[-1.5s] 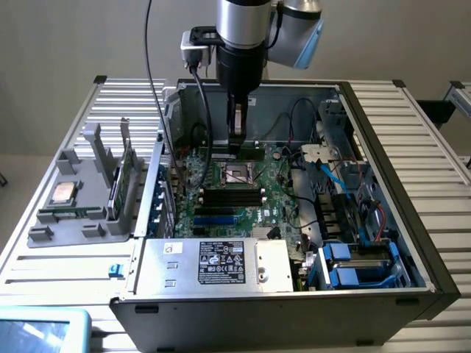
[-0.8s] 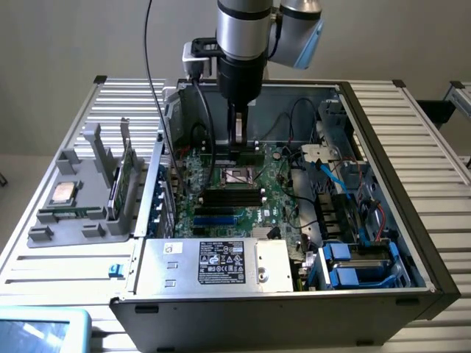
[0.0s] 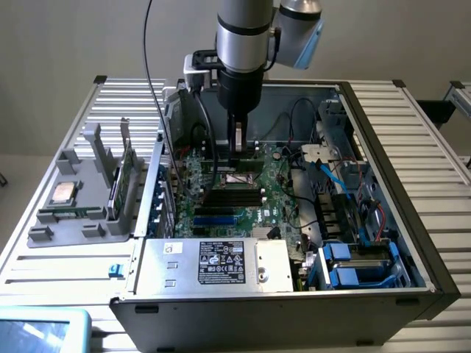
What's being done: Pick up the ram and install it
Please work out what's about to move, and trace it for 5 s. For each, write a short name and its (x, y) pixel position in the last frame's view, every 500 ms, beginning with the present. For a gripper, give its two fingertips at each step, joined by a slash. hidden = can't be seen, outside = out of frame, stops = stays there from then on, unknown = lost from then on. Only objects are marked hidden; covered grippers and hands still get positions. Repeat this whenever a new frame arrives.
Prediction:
green RAM stick: (233, 167) (232, 171) (232, 176) (232, 181) (232, 185) (232, 188) stops
black gripper: (234, 167)/(236, 163) (234, 171)/(236, 168) (234, 176)/(236, 172) (234, 180)/(236, 176) (233, 184)/(236, 181) (233, 187)/(235, 184) stops

